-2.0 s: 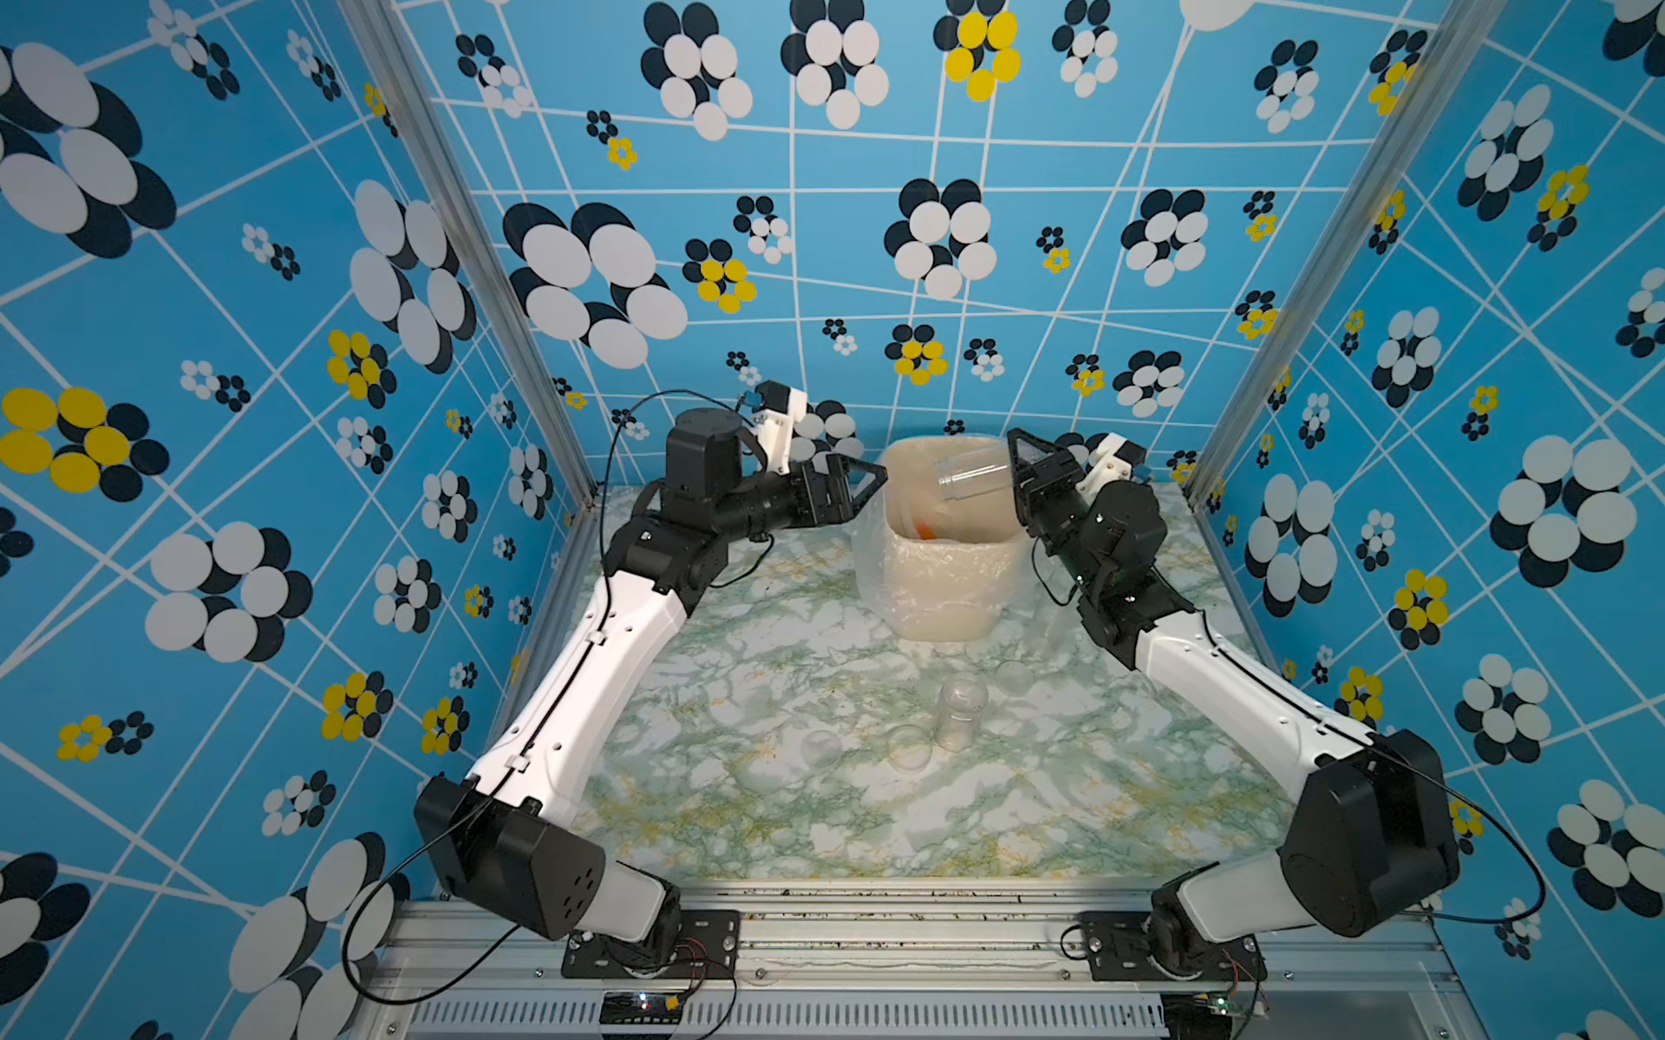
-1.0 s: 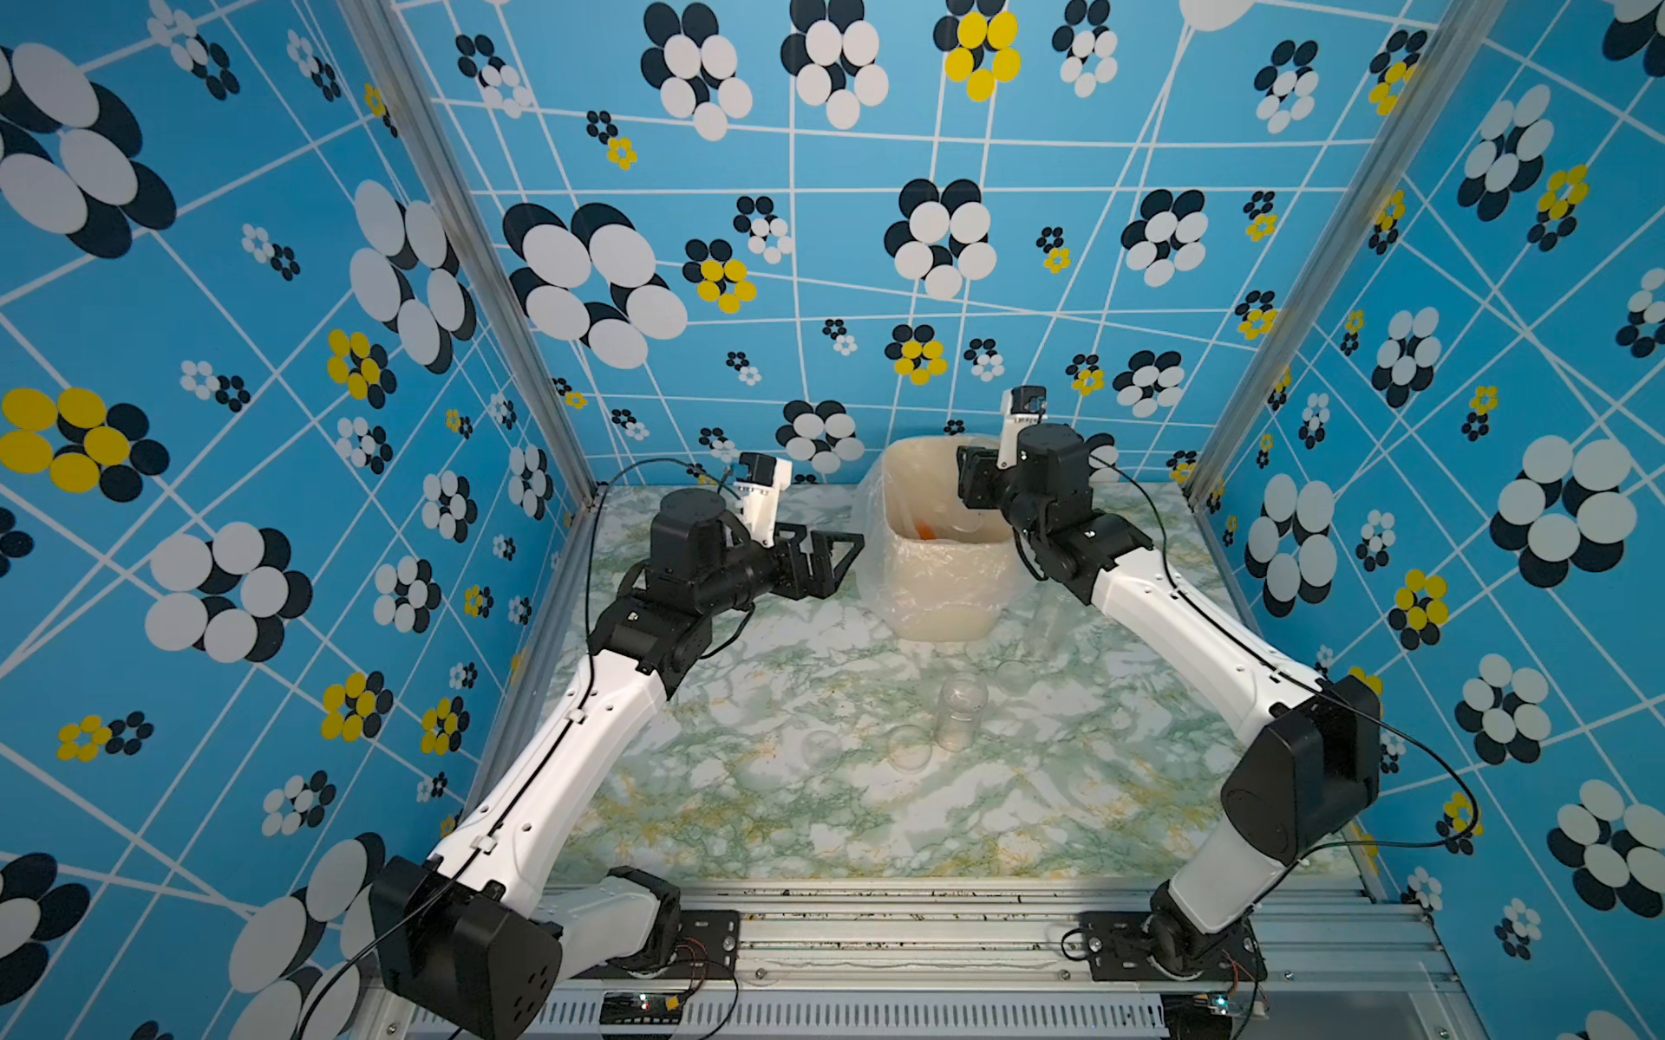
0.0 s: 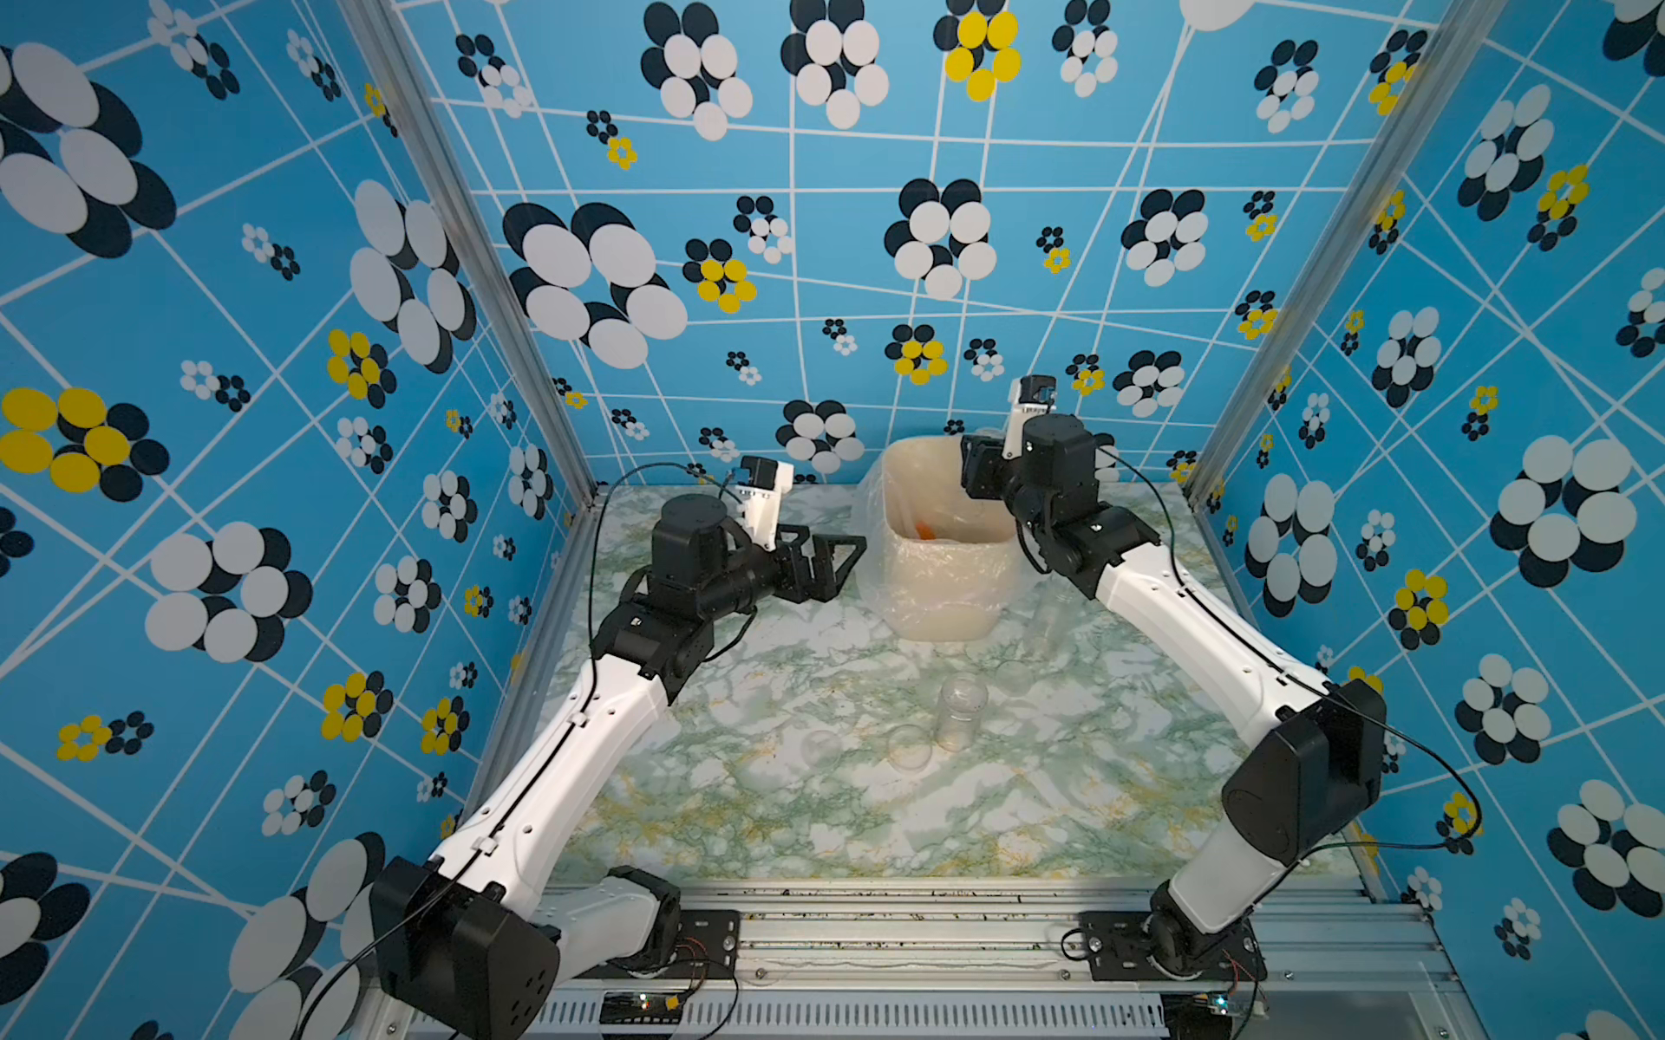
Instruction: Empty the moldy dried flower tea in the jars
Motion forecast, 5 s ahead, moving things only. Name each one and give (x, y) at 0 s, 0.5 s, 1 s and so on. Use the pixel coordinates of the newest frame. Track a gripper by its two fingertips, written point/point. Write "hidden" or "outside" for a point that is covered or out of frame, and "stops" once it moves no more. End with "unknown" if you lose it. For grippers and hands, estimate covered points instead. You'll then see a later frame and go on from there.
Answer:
clear plastic jar: (981, 471) (984, 473) (986, 476) (982, 481) (963, 486) (948, 490) (943, 493) (942, 494) (926, 501) (866, 530) (798, 611)
robot's left gripper: (811, 530)/(865, 542) (814, 528)/(866, 538) (843, 526)/(872, 503) (886, 528)/(898, 490) (914, 520)/(917, 477) (925, 516)/(927, 478) (926, 510)/(927, 481) (927, 506)/(928, 482) (924, 508)/(928, 485) (840, 516)/(864, 506) (754, 642)/(795, 644)
robot's right gripper: (966, 439)/(1003, 442) (969, 440)/(1007, 444) (1013, 412)/(1042, 429) (1009, 436)/(1016, 464) (995, 439)/(996, 467) (976, 446)/(978, 474) (972, 448)/(973, 476) (972, 450)/(972, 478) (971, 441)/(974, 487) (1025, 452)/(1050, 491) (1029, 507)/(1080, 530)

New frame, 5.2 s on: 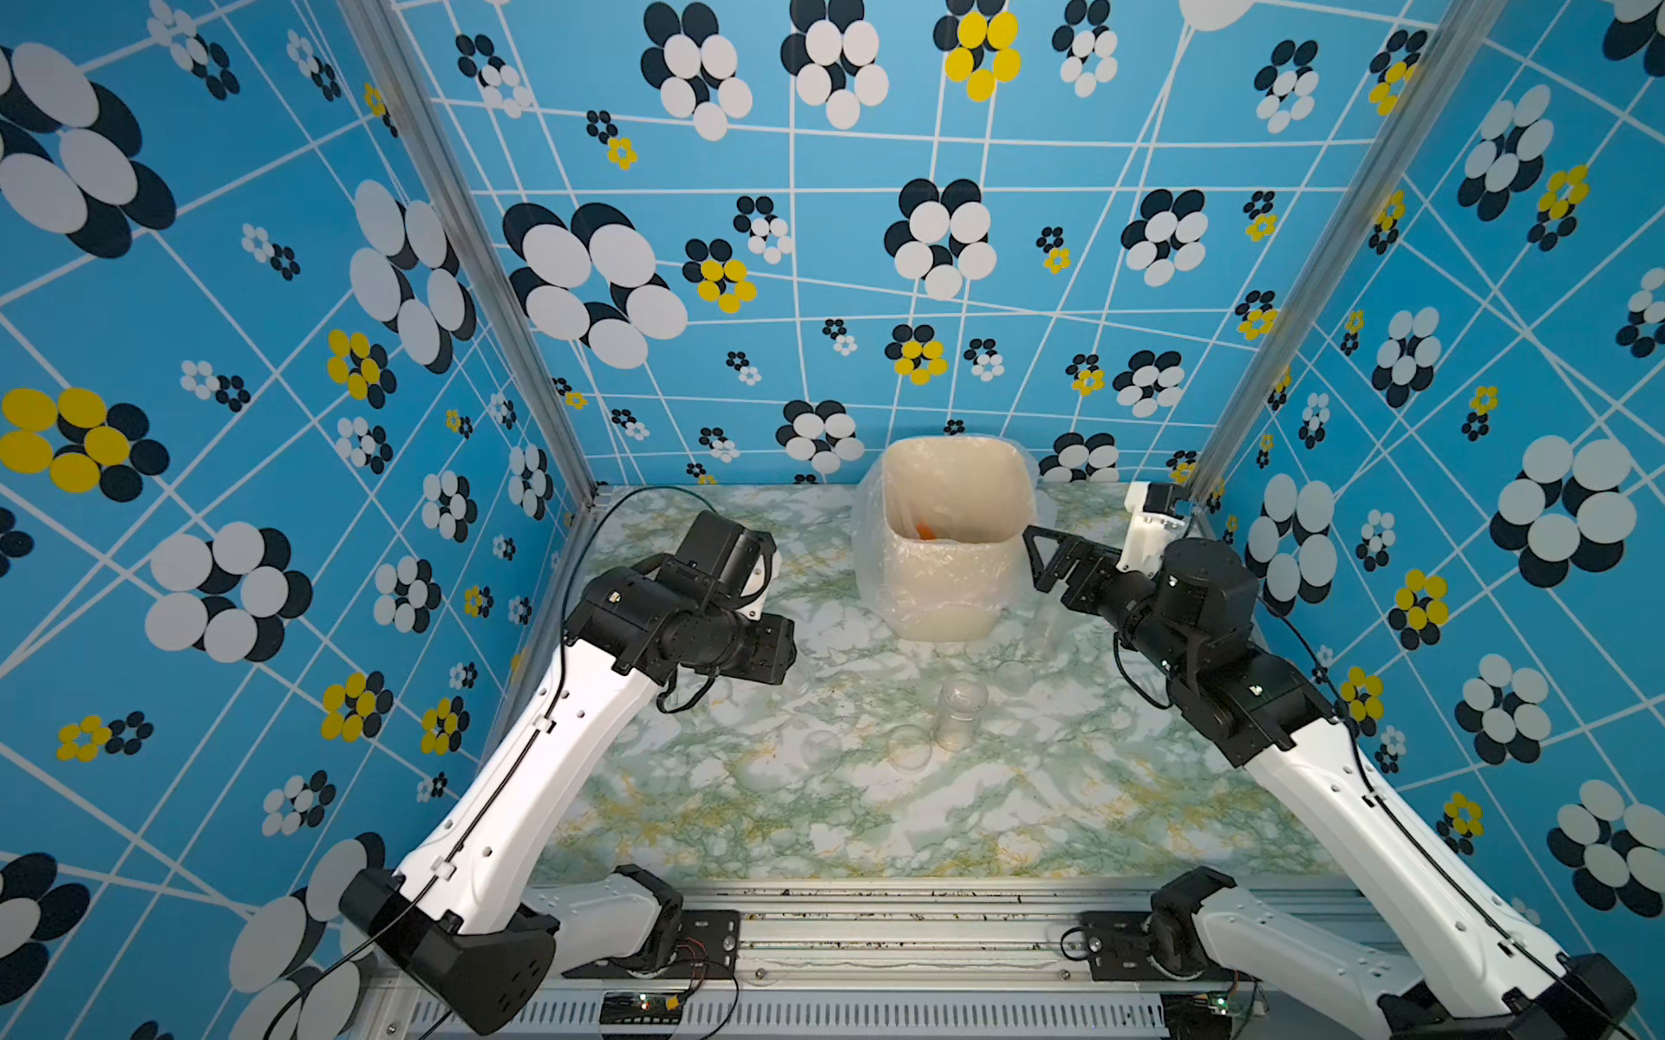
clear plastic jar: (773, 647) (781, 661) (789, 675) (794, 685) stops
robot's left gripper: (756, 650)/(797, 656) (768, 652)/(807, 660) (777, 664)/(813, 672) (783, 673)/(818, 681) (781, 681)/(816, 689) (774, 681)/(823, 692) (765, 620)/(833, 635) (626, 633)/(697, 617) (606, 645)/(671, 623) (631, 655)/(695, 643) (644, 625)/(706, 618)
robot's right gripper: (1027, 531)/(1083, 547) (1031, 560)/(1090, 570) (1029, 564)/(1088, 572) (1027, 569)/(1086, 576) (1025, 571)/(1084, 578) (1026, 572)/(1084, 579) (1043, 585)/(1107, 589) (1100, 649)/(1173, 667) (1107, 640)/(1179, 657) (1082, 640)/(1148, 646) (1076, 624)/(1141, 627)

